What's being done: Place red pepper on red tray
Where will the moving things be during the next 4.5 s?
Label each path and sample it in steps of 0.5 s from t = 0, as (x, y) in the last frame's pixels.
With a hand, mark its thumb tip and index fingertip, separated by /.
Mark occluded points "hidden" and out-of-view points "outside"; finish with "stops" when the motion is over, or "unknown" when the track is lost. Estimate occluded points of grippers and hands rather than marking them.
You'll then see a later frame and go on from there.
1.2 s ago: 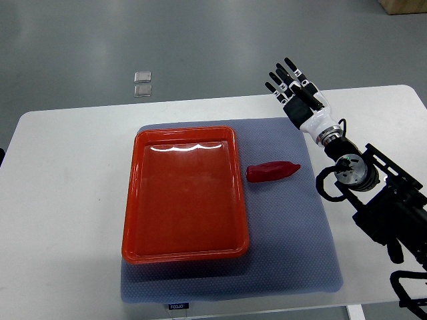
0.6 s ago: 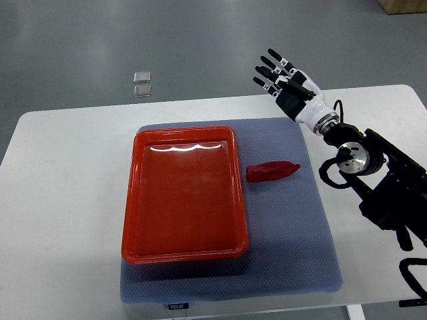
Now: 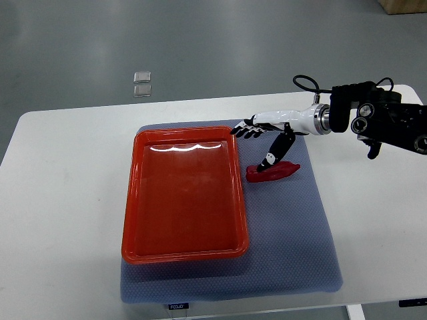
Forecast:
red pepper: (272, 171) (272, 171) (272, 171) (272, 160) (257, 142) (210, 152) (171, 183) (177, 190) stops
five-fingered robot hand: (259, 169)/(232, 133) (271, 182)/(244, 150) (274, 187)/(250, 161) (274, 172)/(259, 155) (260, 153)/(246, 136) (215, 163)/(199, 145) (177, 194)/(160, 176) (186, 199)/(165, 181) (184, 174)/(163, 146) (235, 96)/(245, 68)

